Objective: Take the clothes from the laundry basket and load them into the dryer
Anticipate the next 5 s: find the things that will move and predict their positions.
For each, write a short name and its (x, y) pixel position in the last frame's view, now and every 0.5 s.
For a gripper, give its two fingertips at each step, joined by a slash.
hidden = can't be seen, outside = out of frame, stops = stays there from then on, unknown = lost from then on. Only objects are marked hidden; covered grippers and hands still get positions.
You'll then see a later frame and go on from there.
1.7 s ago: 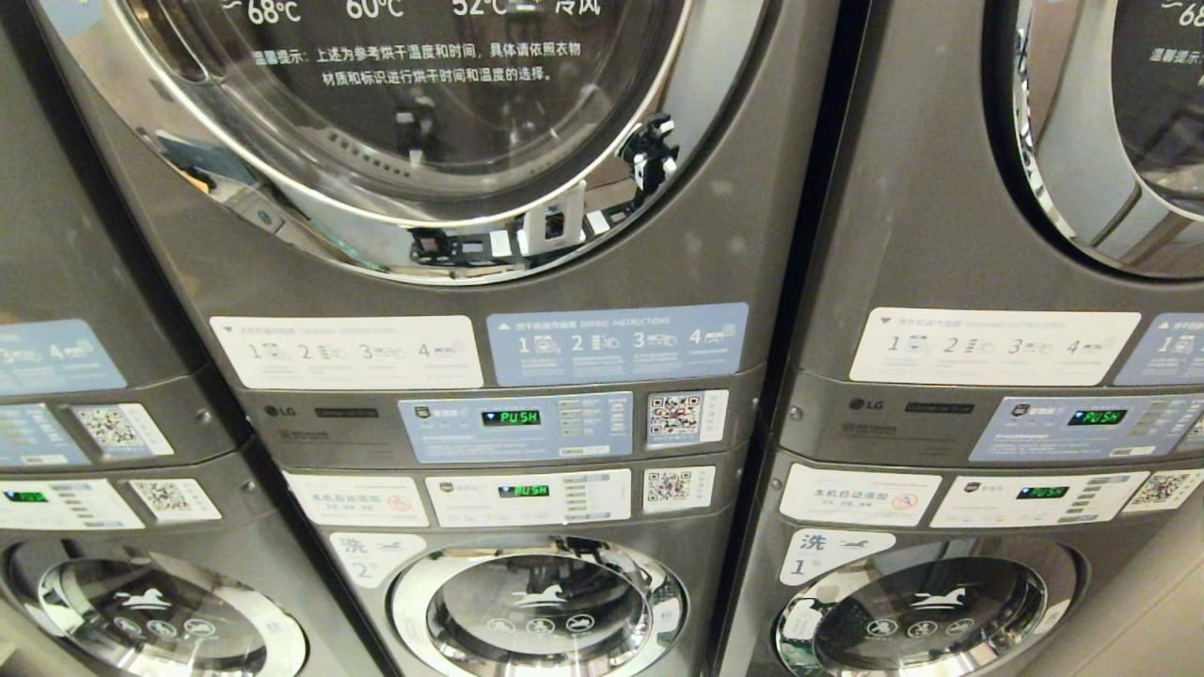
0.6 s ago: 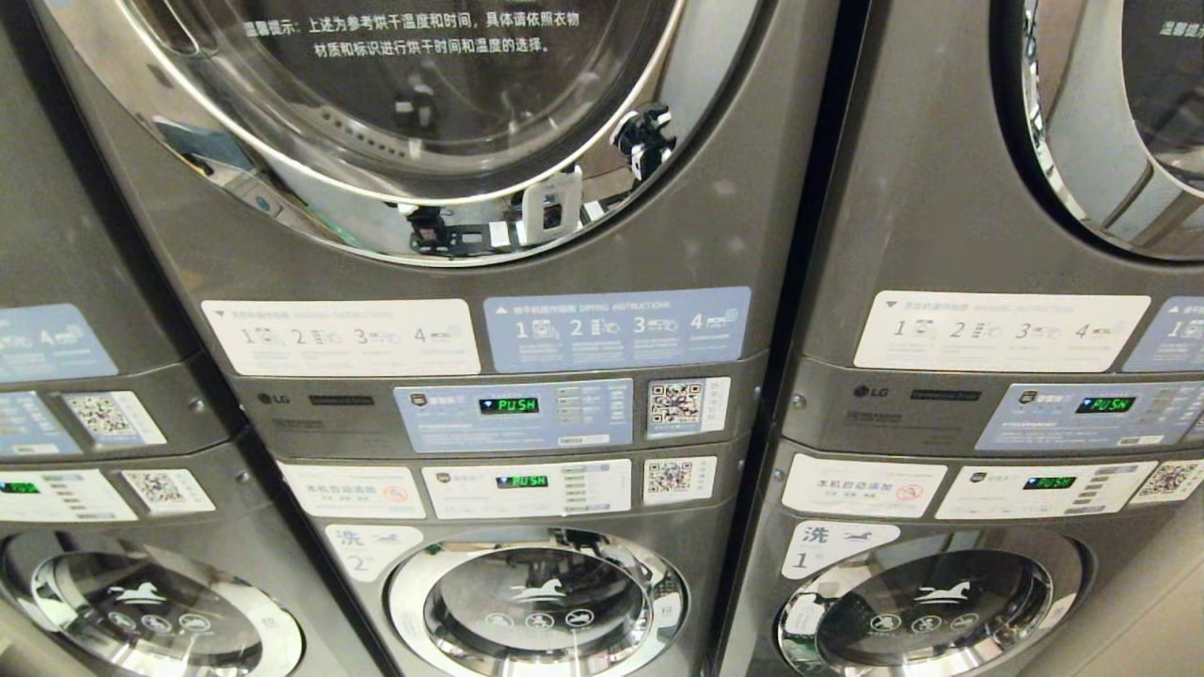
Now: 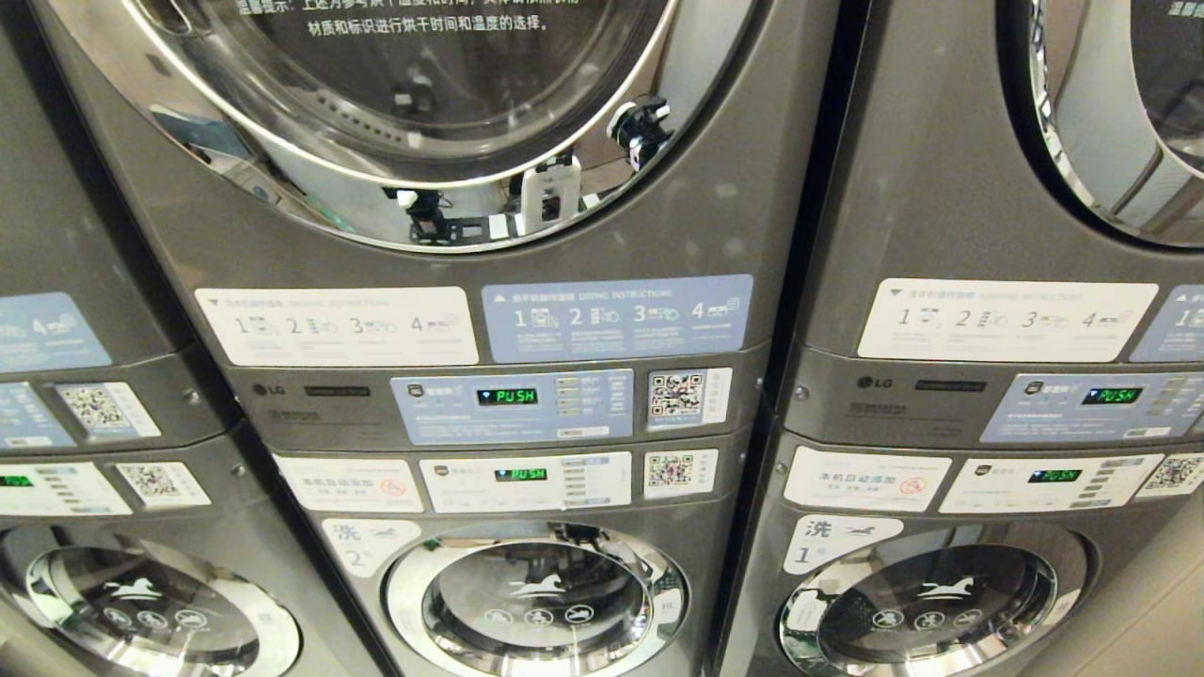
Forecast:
green perforated laundry basket: hidden hidden hidden hidden hidden hidden hidden (872, 660) (903, 652) (921, 647) (920, 639)

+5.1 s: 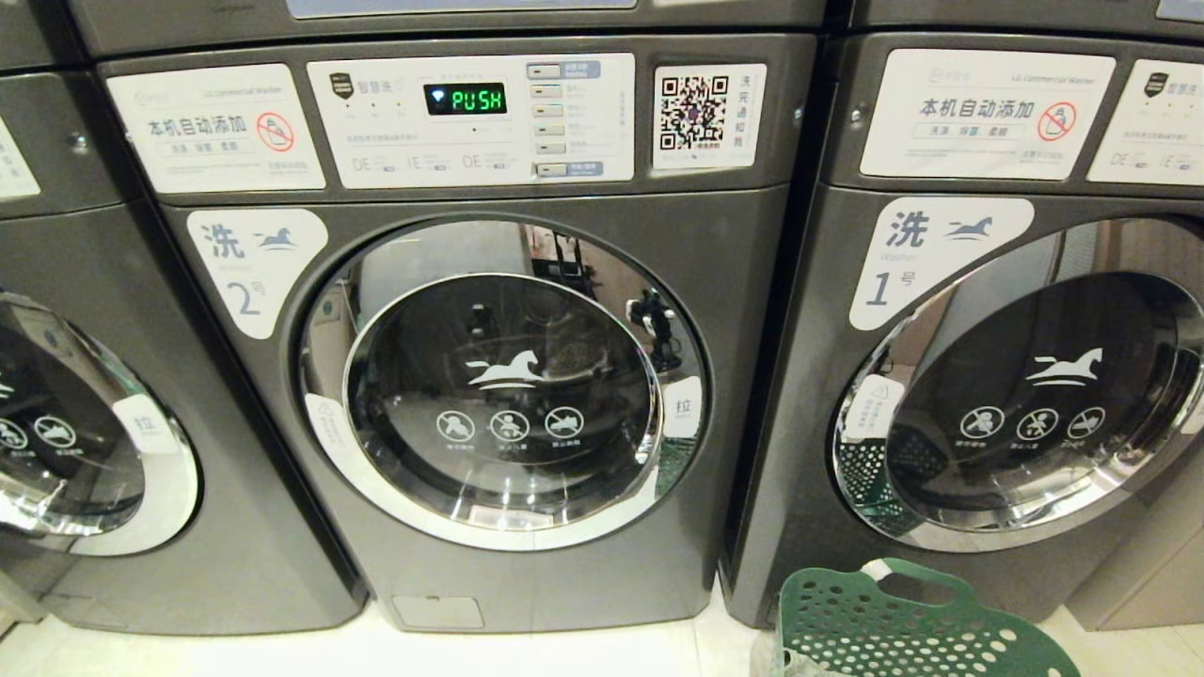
faded denim garment: (809, 671) (841, 663) (848, 654) (853, 646) (859, 633) (867, 614) (876, 597) (887, 578) (901, 562) (913, 555) (918, 553)
green perforated laundry basket: (920, 638) (909, 625) (913, 619) (919, 613) (927, 604) (935, 591) (947, 582) (963, 572) (980, 564) (991, 560) (995, 559)
robot's right gripper: outside outside outside outside outside outside (1163, 624)/(1167, 623) (1019, 544)/(1022, 545) (1002, 615)/(1005, 615) (963, 596)/(967, 597) (919, 596)/(958, 605)

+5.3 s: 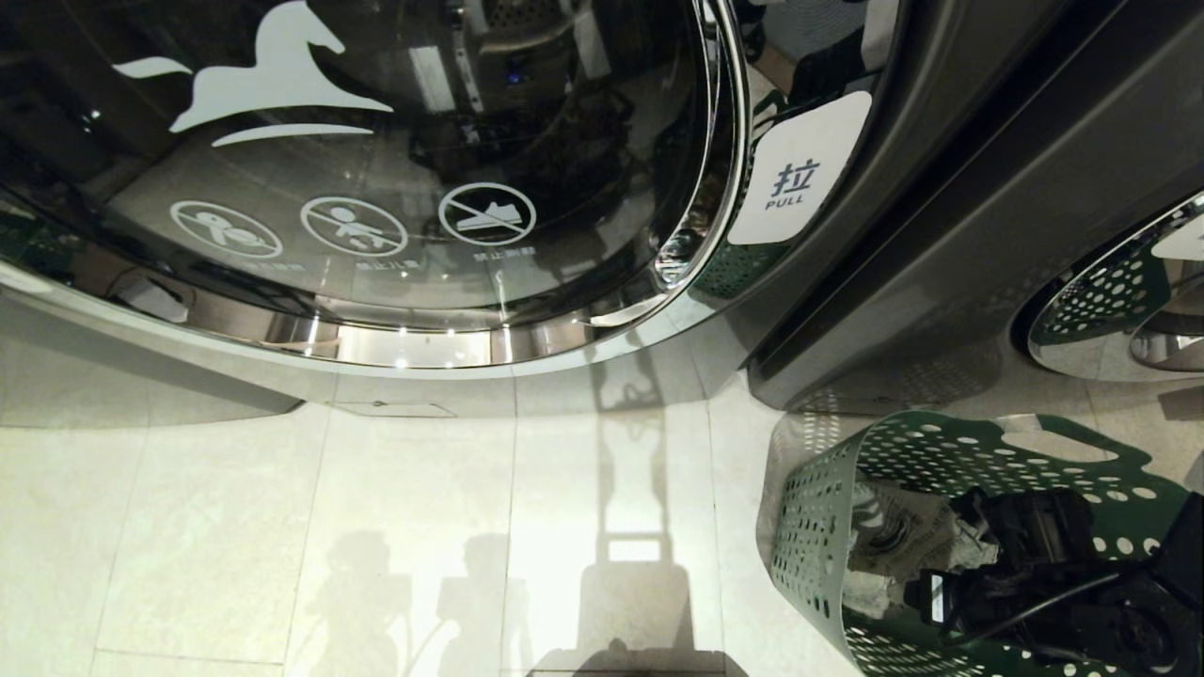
robot's right gripper: (888, 575)/(946, 589) (850, 554)/(915, 570) (827, 560)/(892, 575) (824, 566)/(889, 583) (862, 558)/(932, 588) (878, 560)/(946, 578) (902, 574)/(974, 593) (900, 577)/(966, 597) (882, 568)/(941, 588) (862, 566)/(920, 582) (877, 576)/(904, 583)

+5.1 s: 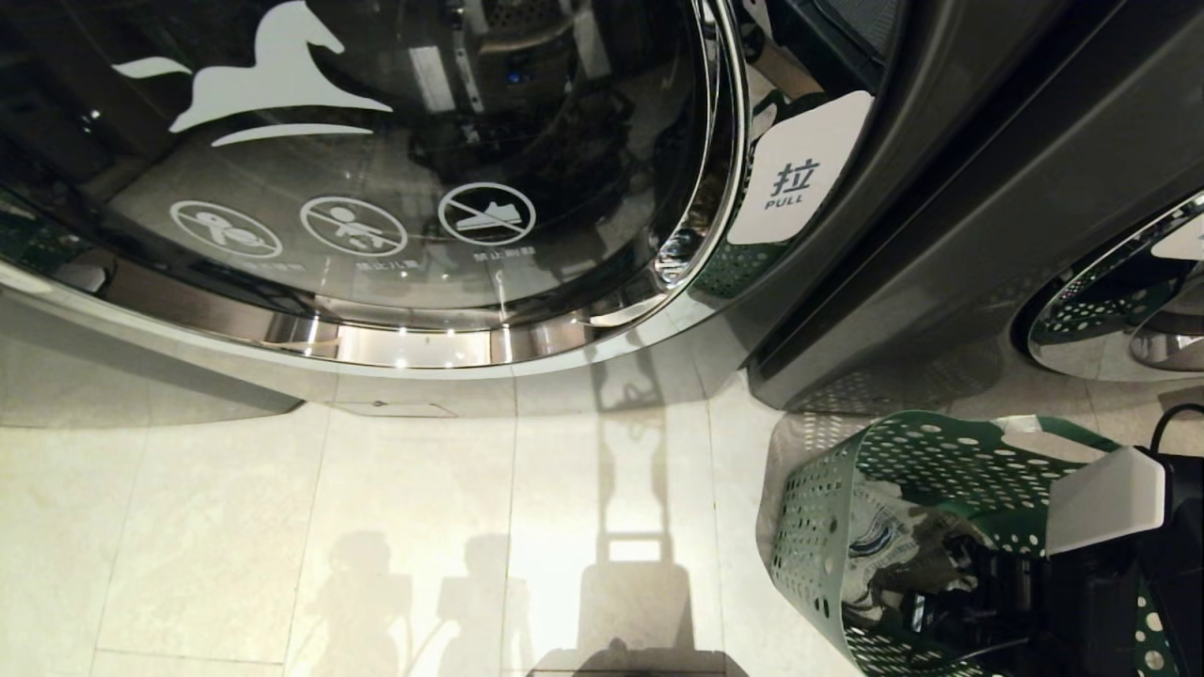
faded denim garment: (914, 553) (918, 553) (918, 553) (918, 553) (917, 542) (915, 529) stops
green perforated laundry basket: (995, 559) (995, 559) (995, 559) (995, 559) (997, 548) (1000, 535) stops
robot's right gripper: (884, 579)/(898, 583) (908, 593)/(911, 594) (967, 594)/(969, 594) (942, 538)/(944, 539) (906, 543)/(909, 544) (853, 480)/(889, 486) (834, 483)/(887, 490) (830, 509)/(894, 517) (814, 515)/(877, 523) (819, 511)/(884, 523) (822, 509)/(878, 519)

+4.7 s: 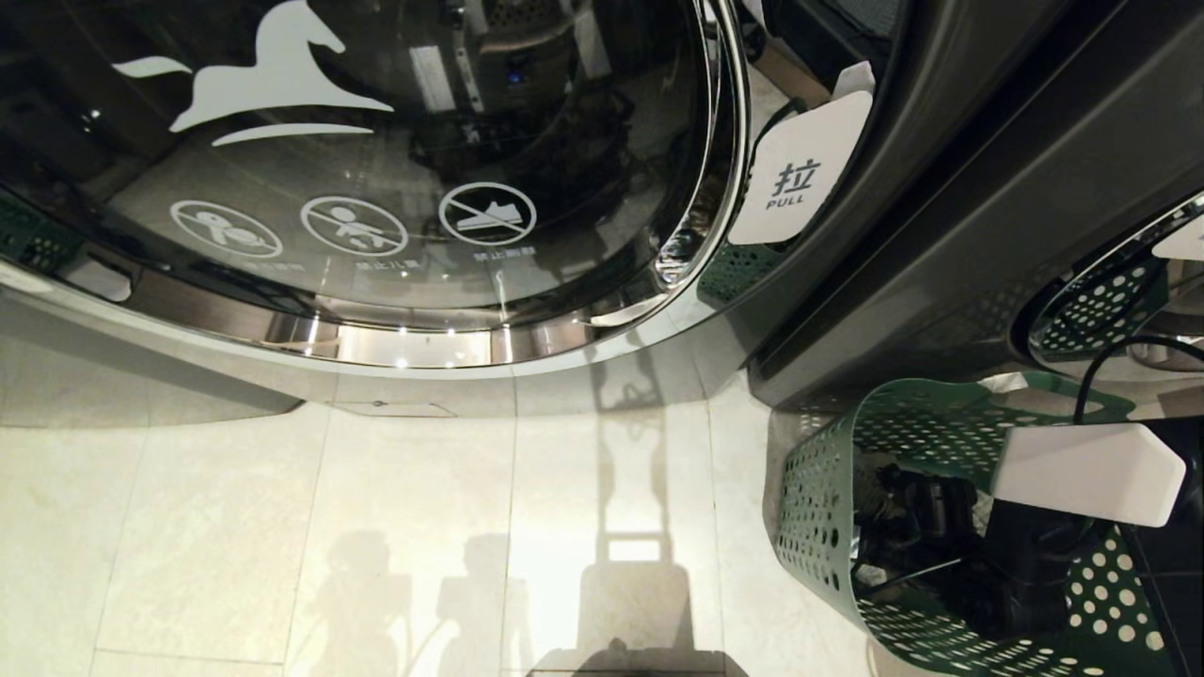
faded denim garment: (914, 525) (914, 525) (915, 523) (917, 516) (935, 502) (998, 481) (1037, 496) (1050, 531) (1027, 562) (964, 534) (922, 519)
robot's right gripper: (818, 507)/(884, 519) (832, 511)/(868, 518) (852, 523)/(856, 524) (904, 504)/(907, 505) (991, 454)/(995, 455) (1141, 434)/(1146, 436) outside outside outside (1073, 527)/(1079, 528) (960, 497)/(964, 498)

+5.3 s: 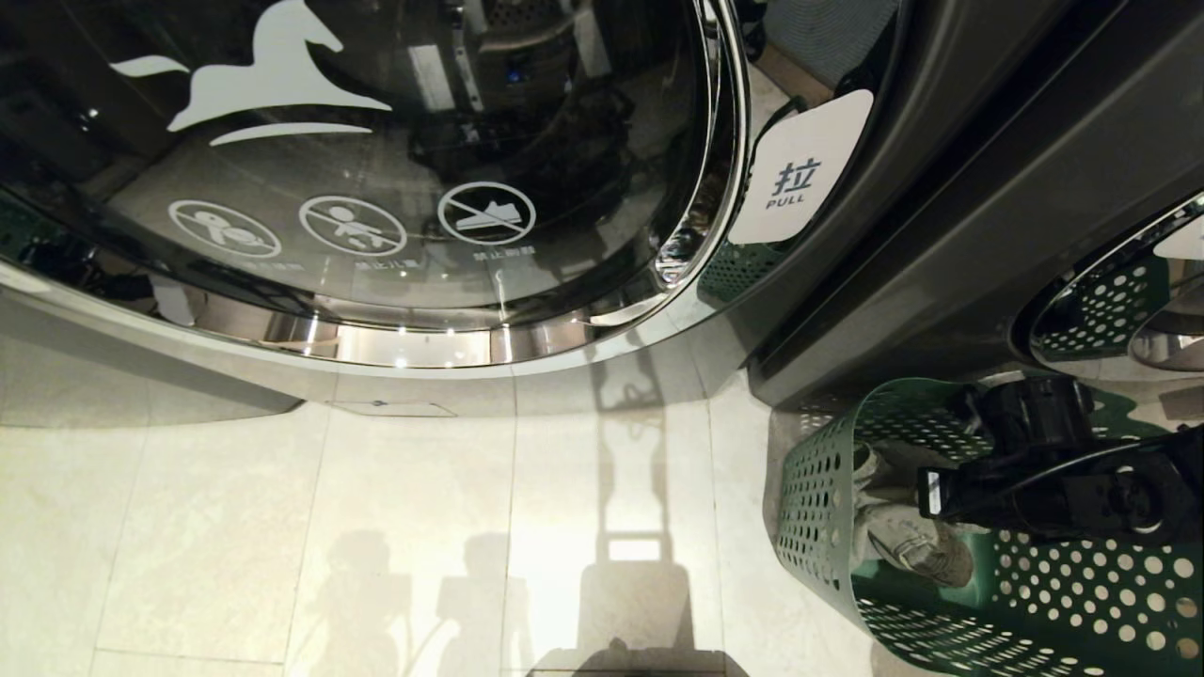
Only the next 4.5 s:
faded denim garment: (909, 517) (903, 529) (901, 531) (899, 532) (899, 532) (899, 532) (909, 512) (945, 510) (997, 524) (1049, 537)
robot's right gripper: (915, 476)/(921, 477) (877, 480)/(928, 484) (841, 477)/(905, 482) (824, 481)/(892, 486) (827, 497)/(883, 501) (857, 503)/(865, 503) (891, 479)/(900, 480) (986, 440)/(996, 440) (1164, 434)/(1178, 434) outside

